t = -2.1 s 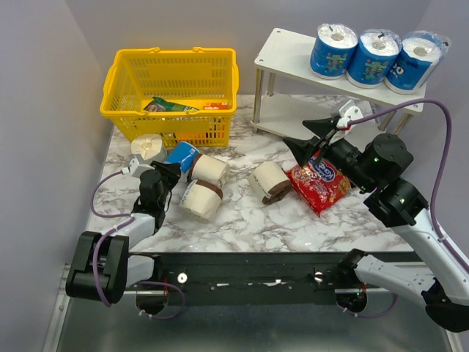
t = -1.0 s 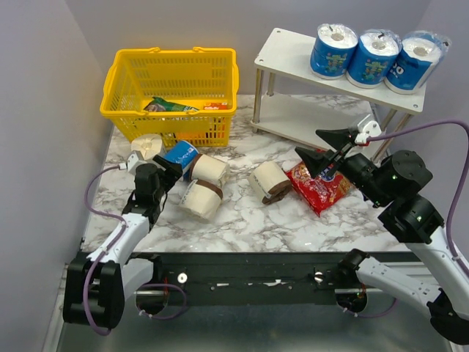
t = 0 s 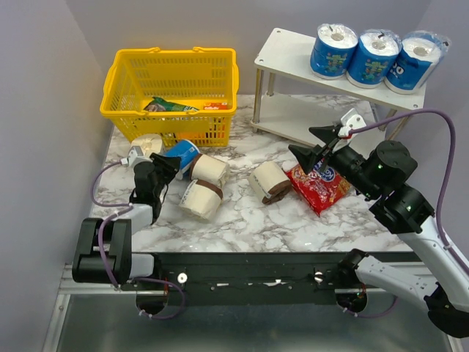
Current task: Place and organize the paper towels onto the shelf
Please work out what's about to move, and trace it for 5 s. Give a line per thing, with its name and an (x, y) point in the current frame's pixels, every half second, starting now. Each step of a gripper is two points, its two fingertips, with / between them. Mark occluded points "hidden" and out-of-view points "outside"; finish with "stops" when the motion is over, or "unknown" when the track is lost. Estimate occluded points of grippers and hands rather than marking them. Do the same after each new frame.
blue wrapped paper roll: (180, 158) (178, 160) (196, 163) (236, 204) (245, 216) (245, 216) (245, 216) (245, 215) (244, 215) (244, 212) (242, 200)
robot's left gripper: (173, 162)/(178, 156) (157, 155)/(164, 149) (185, 153)/(195, 150) (234, 195)/(244, 196) (235, 186)/(260, 189) (160, 150)/(185, 142) (143, 166)/(169, 158) stops
robot's right gripper: (289, 145)/(308, 128) (298, 146)/(317, 129) (317, 159)/(337, 142) (317, 163)/(337, 148) (309, 166)/(327, 151) (249, 202)/(261, 190) (228, 219)/(241, 207) (227, 219)/(239, 208) (228, 216)/(243, 205) (227, 217)/(241, 208) (232, 216)/(237, 212)

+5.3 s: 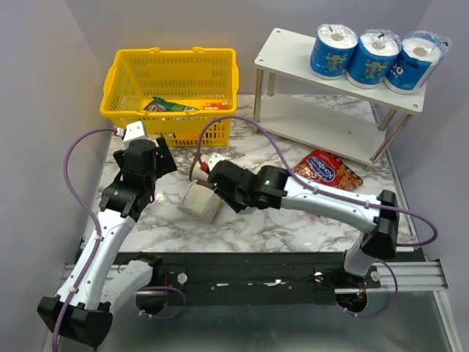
blue wrapped paper roll: (242, 194) (278, 88) (291, 53) (287, 52) (289, 47) (293, 41) stops
robot's left gripper: (140, 165)/(167, 156) (143, 164)/(170, 156) (146, 163)/(172, 155) (146, 163)/(172, 155) (146, 163)/(172, 155) (146, 163)/(172, 155) (146, 163)/(173, 155) (147, 163)/(173, 155) (147, 163)/(173, 155) (148, 163)/(174, 156) (161, 172)/(186, 165)
robot's right gripper: (233, 201)/(238, 194) (267, 93)/(274, 84) (279, 68)/(285, 59) (273, 69)/(278, 60) (277, 61)/(286, 48) (280, 49)/(297, 29) (267, 67)/(285, 47) (264, 167)/(283, 163) (276, 188)/(292, 195) (256, 174)/(275, 165) (243, 182)/(252, 164)

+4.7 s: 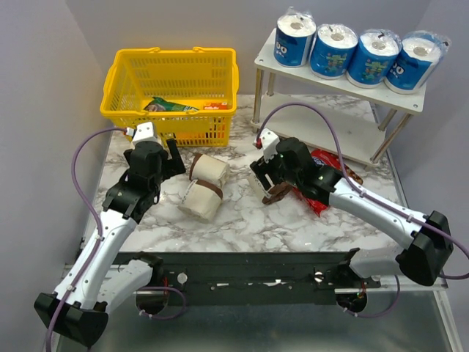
robot's left gripper: (152, 164)/(179, 157) (173, 194)/(194, 184) (188, 211)/(201, 198) (198, 212)/(207, 198) (199, 217)/(207, 202) (201, 212)/(208, 199) (201, 211)/(207, 197) (203, 210)/(209, 197) (196, 199)/(202, 192) (194, 196)/(212, 188) (141, 172)/(160, 155)
robot's right gripper: (256, 176)/(271, 161) (225, 183)/(234, 166) (230, 191)/(239, 175) (237, 186)/(248, 171) (240, 184)/(252, 169) (241, 185)/(253, 170) (242, 186)/(254, 171) (243, 187)/(256, 172) (250, 179)/(263, 164) (263, 176)/(278, 160) (208, 180)/(221, 167)

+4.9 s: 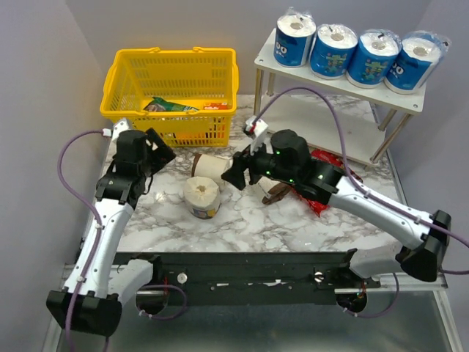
cream and brown wrapped paper roll: (202, 197) (203, 197) (204, 197) (204, 197) (210, 198) (266, 161) (290, 131) (282, 120) (283, 112) (283, 108) (283, 108)
robot's left gripper: (150, 164)/(171, 149) (137, 201)/(153, 182) (122, 197)/(136, 176) (116, 197)/(131, 175) (118, 198)/(133, 176) (121, 195)/(137, 175) (124, 194)/(141, 174) (128, 193)/(145, 174) (129, 193)/(146, 175) (130, 192)/(148, 174) (143, 186)/(161, 171)
robot's right gripper: (221, 176)/(234, 163) (182, 195)/(196, 183) (183, 199)/(197, 187) (187, 201)/(199, 191) (195, 202)/(201, 195) (251, 161)/(258, 153) (275, 136)/(280, 128) (269, 127)/(273, 118) (272, 116)/(277, 106) (272, 116)/(282, 99) (272, 154)/(284, 144)

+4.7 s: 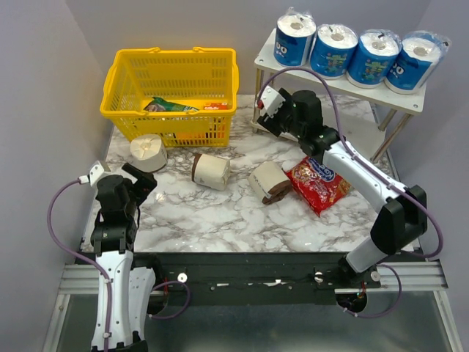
cream and brown wrapped paper roll: (270, 183) (267, 187) (264, 192) (260, 196) (259, 195) (260, 195) (260, 195) (258, 195) (251, 193) stops
robot's left gripper: (133, 192)/(151, 174) (152, 184)/(171, 172) (187, 194)/(207, 187) (181, 191)/(201, 182) (209, 196)/(227, 190) (240, 205)/(258, 200) (243, 200)/(259, 194) (242, 203)/(257, 198) (231, 201)/(239, 198) (228, 201)/(236, 198) (226, 200)/(234, 197)
robot's right gripper: (267, 119)/(280, 102) (278, 169)/(290, 162) (261, 191)/(272, 187) (263, 223)/(273, 219) (270, 181)/(287, 175) (283, 171)/(300, 167) (280, 171)/(295, 165) (277, 176)/(292, 170) (269, 186)/(282, 179) (255, 175)/(263, 168) (254, 187)/(260, 182)

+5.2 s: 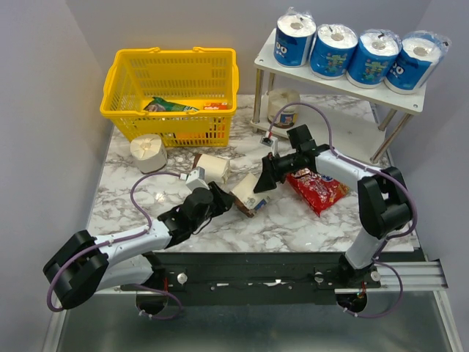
cream and brown wrapped paper roll: (250, 194) (255, 187) (275, 163) (302, 141) (310, 127) (311, 119) (313, 117) stops
robot's left gripper: (226, 200)/(234, 197) (219, 200)/(233, 195) (201, 167)/(224, 161) (171, 170)/(197, 166) (154, 175)/(181, 170) (153, 175)/(180, 171) (153, 176)/(179, 171) (171, 179)/(196, 172) (160, 170)/(184, 161) (142, 178)/(168, 169) (141, 177)/(167, 169)
robot's right gripper: (254, 191)/(258, 186) (258, 188)/(261, 185) (275, 167)/(280, 162) (303, 142)/(310, 135) (304, 125)/(309, 117) (305, 124)/(310, 117) (302, 122)/(313, 107) (271, 131)/(287, 120) (229, 172)/(243, 169) (214, 170)/(228, 170) (212, 172)/(228, 175)

